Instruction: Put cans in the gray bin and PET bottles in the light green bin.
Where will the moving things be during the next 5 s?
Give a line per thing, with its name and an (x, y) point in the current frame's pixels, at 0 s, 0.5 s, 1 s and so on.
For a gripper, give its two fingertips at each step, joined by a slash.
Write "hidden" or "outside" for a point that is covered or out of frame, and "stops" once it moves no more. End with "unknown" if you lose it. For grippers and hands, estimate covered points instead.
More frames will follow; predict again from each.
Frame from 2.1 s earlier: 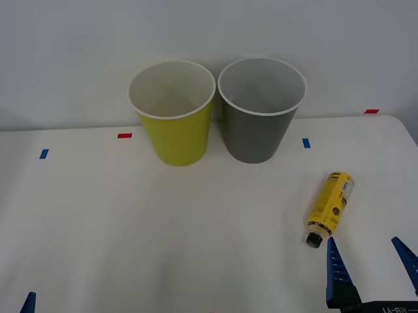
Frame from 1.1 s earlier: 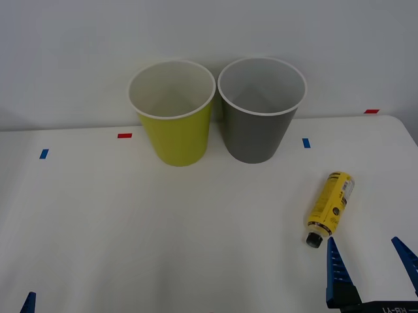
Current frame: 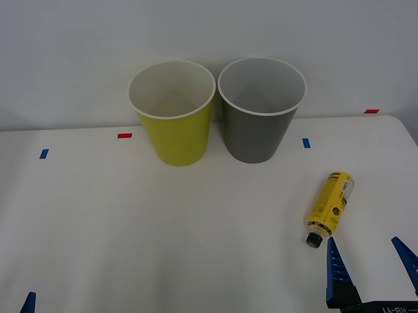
robot's right gripper: (334, 242)/(393, 241) (329, 254)/(385, 254) (329, 243)/(385, 243) (333, 229)/(386, 235) (338, 219)/(387, 231) (345, 208)/(394, 226) (340, 198)/(383, 220) (341, 193)/(382, 216) (333, 183)/(368, 207) (329, 178)/(364, 200) (322, 178)/(356, 201)

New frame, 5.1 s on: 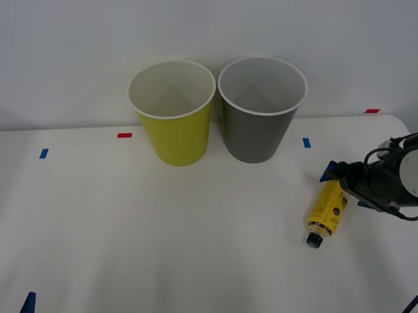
yellow PET bottle with black cap: (331, 207) (331, 207) (331, 207) (331, 207) (333, 207) (335, 207) (338, 203) (343, 197) (339, 178) (329, 165) (299, 141)
robot's right gripper: (322, 179)/(357, 201) (326, 183)/(362, 202) (321, 184)/(357, 203) (317, 185)/(351, 205) (319, 184)/(353, 205) (331, 188)/(342, 195) (336, 189)/(340, 191) (337, 174)/(342, 175) (331, 156)/(336, 156) (320, 136)/(325, 136) (293, 117)/(298, 114)

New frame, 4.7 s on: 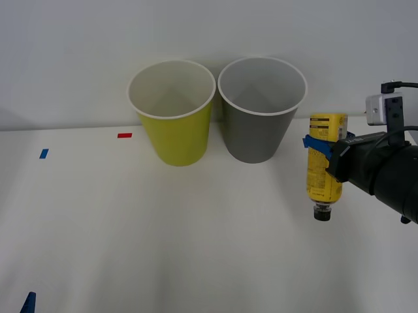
yellow PET bottle with black cap: (325, 161) (286, 130) (250, 94) (217, 49) (191, 29) (175, 17) (168, 15) (167, 17) (166, 19) (161, 27) (181, 112)
robot's right gripper: (314, 134)/(319, 133) (278, 104)/(283, 102) (230, 69)/(236, 65) (198, 9)/(205, 6) outside outside outside outside outside outside outside

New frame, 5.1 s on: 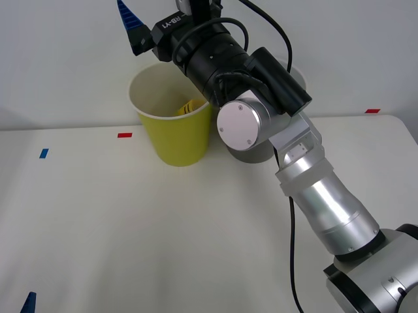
robot's right gripper: outside outside (150, 10)/outside (199, 22)/outside (272, 80)/(325, 64) (295, 113)/(348, 102) (295, 142)/(348, 132) (292, 177)/(345, 170) (316, 216)/(373, 211) (333, 253)/(393, 250) (334, 268)/(395, 263)

